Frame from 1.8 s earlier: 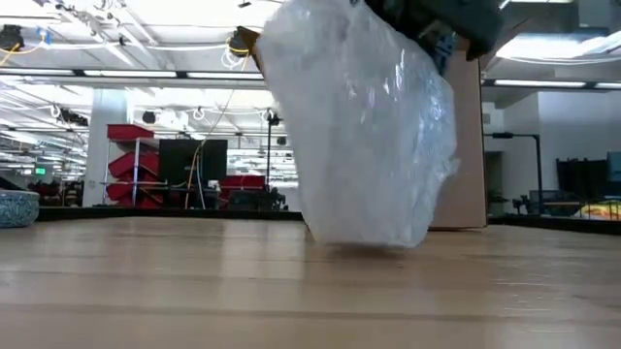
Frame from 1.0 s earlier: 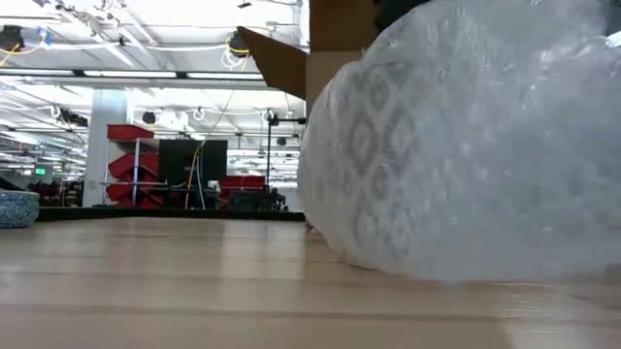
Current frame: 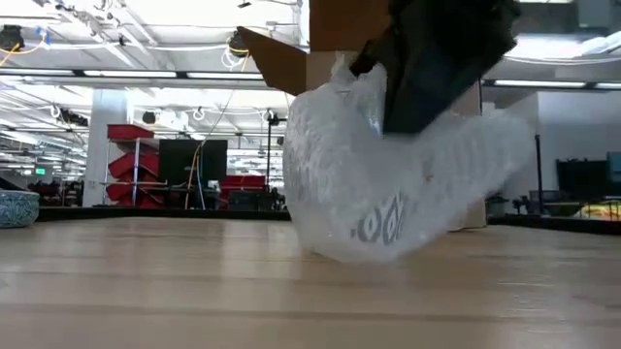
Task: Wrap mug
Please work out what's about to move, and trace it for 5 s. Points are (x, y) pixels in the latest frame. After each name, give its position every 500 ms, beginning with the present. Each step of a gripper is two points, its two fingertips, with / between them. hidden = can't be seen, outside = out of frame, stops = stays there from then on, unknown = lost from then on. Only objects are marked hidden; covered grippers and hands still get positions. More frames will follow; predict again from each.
bubble-wrapped patterned mug: (374, 170) (358, 170) (341, 171) (346, 167) (321, 170) (307, 172) (322, 171) (335, 169) (326, 167) (398, 169) (415, 170)
right gripper: (386, 135)/(412, 135) (374, 128)/(399, 130) (362, 122)/(385, 124) (359, 112)/(381, 117) (340, 54)/(376, 60) (335, 113)/(358, 116) (330, 99)/(360, 100) (327, 81)/(365, 81) (330, 137)/(357, 140) (347, 95)/(366, 97) outside

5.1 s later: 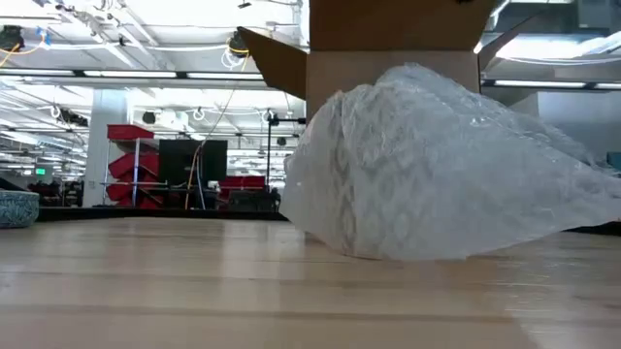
bubble-wrapped patterned mug: (415, 170) (415, 170) (423, 166) (441, 157) hidden hidden hidden hidden hidden hidden hidden
brown cardboard box: (394, 128) (394, 128) (394, 128) (394, 128) (394, 128) (394, 128) (396, 126) (395, 123) (381, 122) (357, 119) (357, 119)
right gripper: outside outside (420, 93)/(500, 114) (412, 111)/(505, 131) outside outside outside outside outside outside outside

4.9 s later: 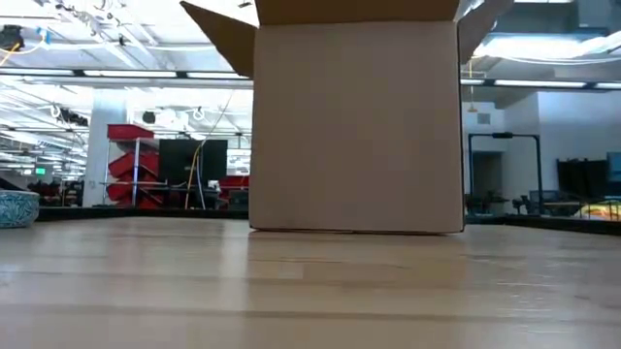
brown cardboard box: (356, 119) (360, 120) (363, 120) (372, 121) (383, 122) (377, 123) (368, 124) (380, 124) (385, 124) (385, 124) (377, 125)
left gripper: outside outside (174, 72)/(181, 69) (175, 69)/(194, 51) (214, 68)/(246, 34) (248, 26)/(267, 10) (295, 23)/(304, 16) (312, 27)/(321, 21) (335, 27)/(343, 22) (340, 27)/(347, 22) (330, 28)/(338, 23)
right gripper: outside outside outside (533, 24)/(542, 24) (521, 48)/(527, 45) outside (467, 13)/(476, 16) outside outside outside outside

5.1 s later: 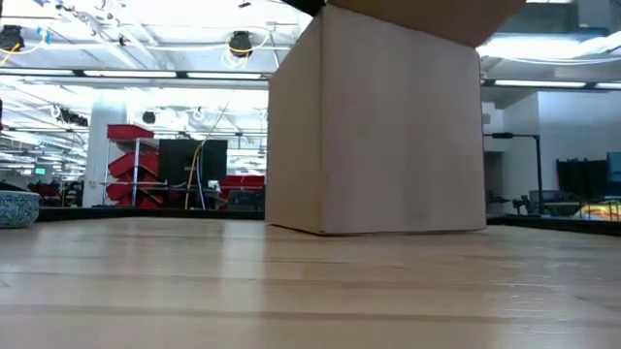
brown cardboard box: (376, 125) (377, 127) (377, 127) (377, 127) (377, 127) (371, 126) (366, 127) (359, 127) (354, 126) (349, 126) (358, 128)
left gripper: (328, 28)/(336, 23) (316, 32)/(324, 27) outside outside outside (299, 15)/(306, 12) (288, 37)/(296, 34) (282, 44)/(290, 41) (277, 43)/(284, 40) (263, 45)/(272, 41) (255, 72)/(264, 69)
right gripper: outside outside outside outside (461, 19)/(470, 23) (422, 23)/(431, 26) (371, 31)/(379, 35) (390, 44)/(398, 48) (407, 68)/(415, 72) (405, 52)/(413, 56) (399, 50)/(407, 54)

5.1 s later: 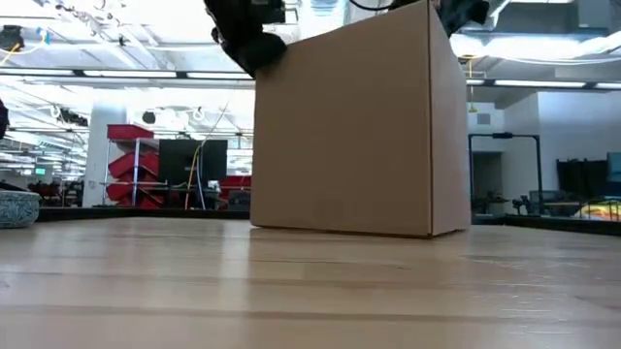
left gripper: (254, 79)/(262, 76) (251, 96)/(256, 94) (271, 55)/(278, 53) (303, 58)/(312, 54) (305, 60)/(315, 56) (302, 62)/(311, 58) (295, 74)/(303, 70) (291, 87)/(297, 84) (294, 93)/(301, 89) stops
right gripper: (398, 50)/(406, 54) (402, 53)/(409, 56) (403, 55)/(411, 57) (411, 61)/(419, 64) (429, 71)/(436, 73) (447, 78)/(455, 79) (449, 78)/(458, 78) (432, 72)/(442, 73) (408, 67)/(418, 69) (379, 47)/(388, 49) (356, 35)/(364, 37)

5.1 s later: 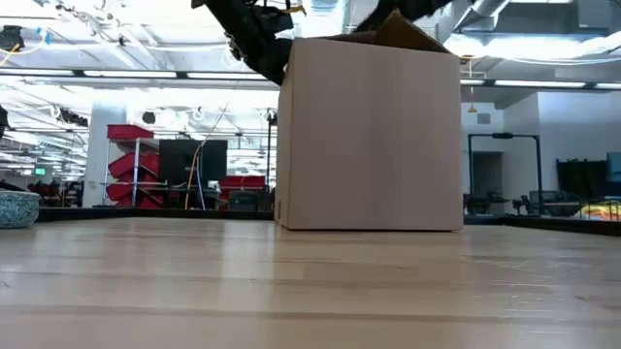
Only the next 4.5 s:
brown cardboard box: (369, 137) (369, 137) (360, 136) (360, 136) (351, 138) stops
left gripper: (295, 94)/(302, 90) (295, 94)/(302, 90) (280, 51)/(286, 47) (327, 21)/(333, 16) (312, 82)/(320, 79) (306, 88)/(313, 85) (282, 39)/(288, 34) (259, 20)/(264, 15) (253, 22)/(258, 17) (248, 20)/(253, 15)
right gripper: (352, 33)/(360, 35) (376, 33)/(384, 36) (357, 47)/(367, 50) stops

